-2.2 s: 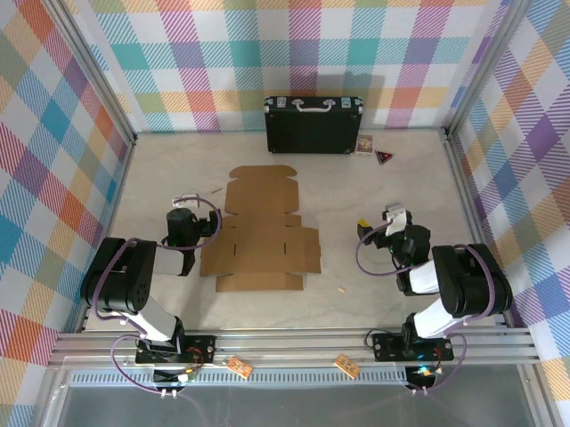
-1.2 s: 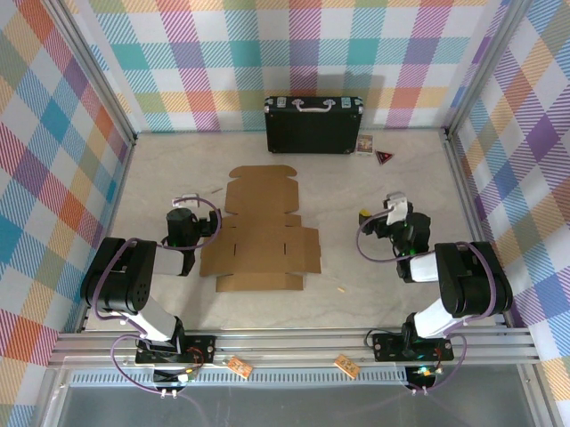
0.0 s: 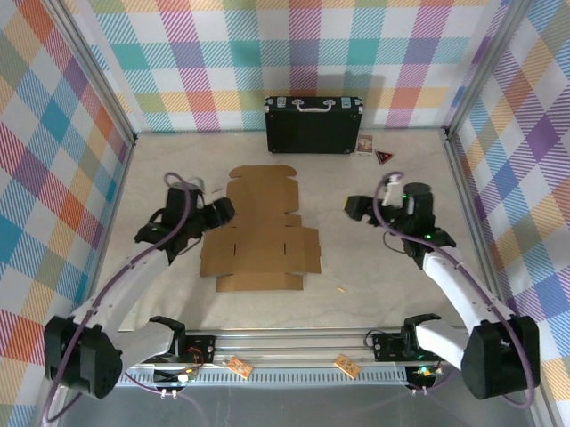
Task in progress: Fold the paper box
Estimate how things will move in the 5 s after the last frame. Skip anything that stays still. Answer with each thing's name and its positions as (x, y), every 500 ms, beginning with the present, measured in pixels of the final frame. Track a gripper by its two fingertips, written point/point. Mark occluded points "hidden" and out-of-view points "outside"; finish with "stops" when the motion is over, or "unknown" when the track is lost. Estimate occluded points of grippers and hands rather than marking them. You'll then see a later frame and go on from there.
flat brown cardboard box: (261, 232) (260, 233) (258, 235) (259, 235) (258, 234) (253, 231) (247, 223) (247, 216) (249, 217) (255, 233) (260, 248)
robot's left gripper: (207, 214)/(228, 206) (218, 254)/(235, 248) (215, 252)/(233, 246) (212, 249)/(225, 243) (211, 251)/(226, 245) (208, 252)/(225, 245) (207, 252)/(225, 246) (205, 248)/(223, 241) (147, 216)/(174, 198) (160, 215)/(189, 201) (234, 237)/(255, 231)
robot's right gripper: (345, 201)/(366, 204) (287, 288)/(301, 265) (273, 310)/(269, 279) (262, 297)/(257, 269) (260, 295)/(255, 267) (258, 279)/(256, 253) (256, 267)/(255, 247) (247, 258)/(247, 258) (273, 208)/(273, 208) (329, 189)/(330, 189) (322, 233)/(322, 233)

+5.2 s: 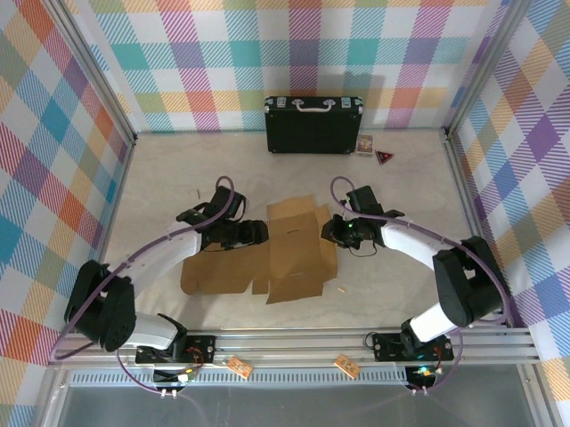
robot's left gripper: (245, 240)/(264, 236) (261, 242)/(269, 241) (269, 247)/(269, 247) (270, 245)/(270, 245) (269, 243)/(269, 243) (269, 243)/(269, 243) stops
robot's right gripper: (322, 236)/(327, 238) (326, 203)/(343, 209) (315, 199)/(330, 204) (307, 203)/(319, 208) (306, 217)/(318, 221) (313, 237)/(324, 240) (315, 231)/(327, 235) (326, 234)/(341, 239) (314, 229)/(327, 233) (309, 249)/(319, 250) (307, 262)/(316, 264)

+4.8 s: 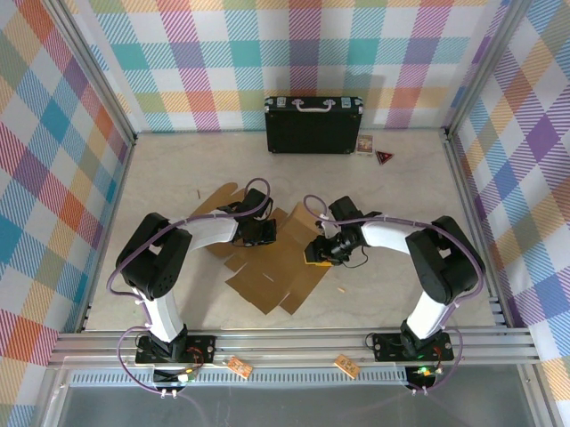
robot's right gripper: (307, 262)/(317, 263) (308, 264)/(313, 265) (305, 260)/(313, 260) (279, 302)/(299, 286) (274, 315)/(292, 286) (290, 285)/(310, 267) (303, 280)/(323, 265) (307, 276)/(327, 263) (317, 271)/(335, 260) (318, 264)/(336, 257) (322, 255)/(339, 249)

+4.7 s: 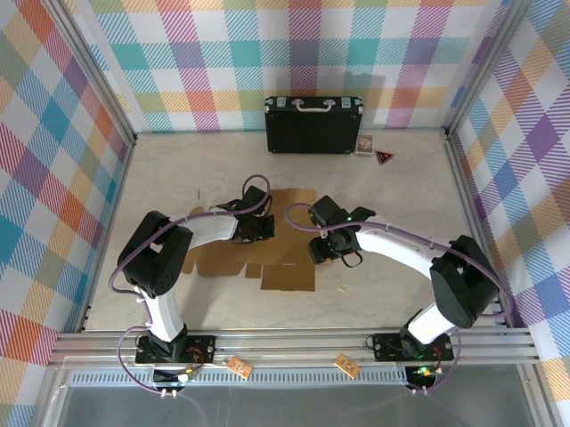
robot's right gripper: (318, 255)/(335, 249) (321, 255)/(339, 250) (328, 290)/(330, 290) (320, 259)/(321, 259) (329, 249)/(330, 249) (327, 234)/(328, 234) (325, 224)/(327, 224) (323, 220)/(324, 220) (331, 219)/(332, 219) (333, 219)/(334, 219) (326, 218)/(336, 218)

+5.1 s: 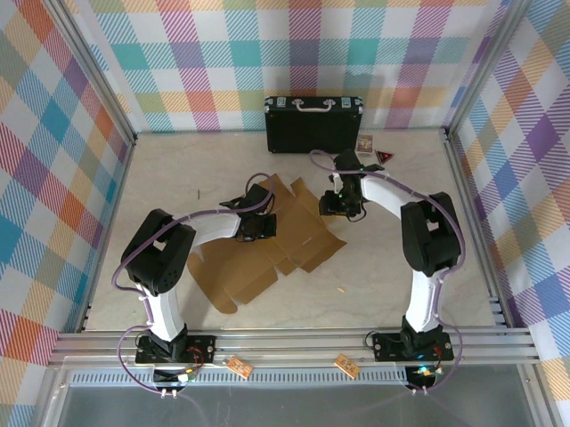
flat brown cardboard box: (263, 241) (263, 241) (263, 241) (262, 240) (261, 240) (261, 240) (260, 240) (260, 240) (260, 240) (256, 248) (255, 250)
robot's left gripper: (268, 233)/(268, 233) (268, 233)/(268, 233) (268, 233)/(268, 233) (268, 233)/(268, 233) (268, 233)/(268, 233) (268, 233)/(268, 233) (268, 233)/(268, 233) (267, 233)/(268, 233) (267, 233)/(267, 233) (244, 236)/(249, 236) (235, 197)/(253, 195)
robot's right gripper: (325, 213)/(338, 214) (322, 205)/(339, 208) (311, 208)/(326, 212) (306, 215)/(321, 218) (308, 206)/(328, 205) (307, 210)/(323, 210) (296, 218)/(311, 217) (307, 237)/(327, 232) (311, 249)/(329, 241) (306, 229)/(328, 220) (310, 218)/(331, 213)

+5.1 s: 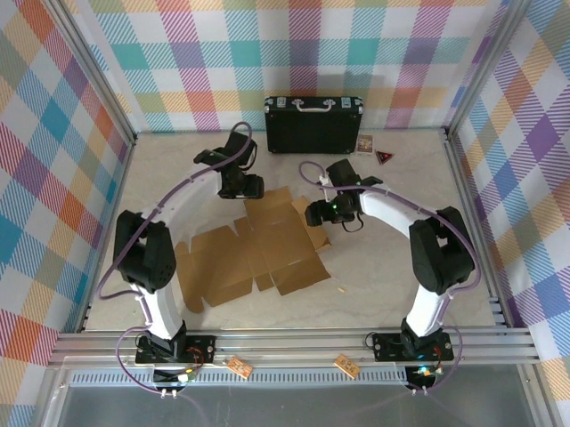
flat brown cardboard box: (255, 250) (256, 251) (257, 253) (257, 253) (257, 251) (260, 249) (276, 248) (283, 247) stops
robot's left gripper: (236, 193)/(255, 193) (229, 207)/(246, 210) (235, 218)/(248, 220) (238, 223)/(245, 223) (237, 217)/(250, 216) (238, 220)/(251, 218) (254, 227)/(265, 224) (266, 237)/(271, 235) (270, 242)/(270, 242) stops
robot's right gripper: (310, 221)/(330, 218) (309, 218)/(329, 218) (309, 221)/(329, 220) (298, 223)/(312, 222) (284, 244)/(286, 244) (278, 227)/(279, 227) (279, 220)/(279, 221) (278, 220)/(279, 220) (278, 220)/(278, 220) (284, 215)/(291, 215) (318, 257)/(332, 257)

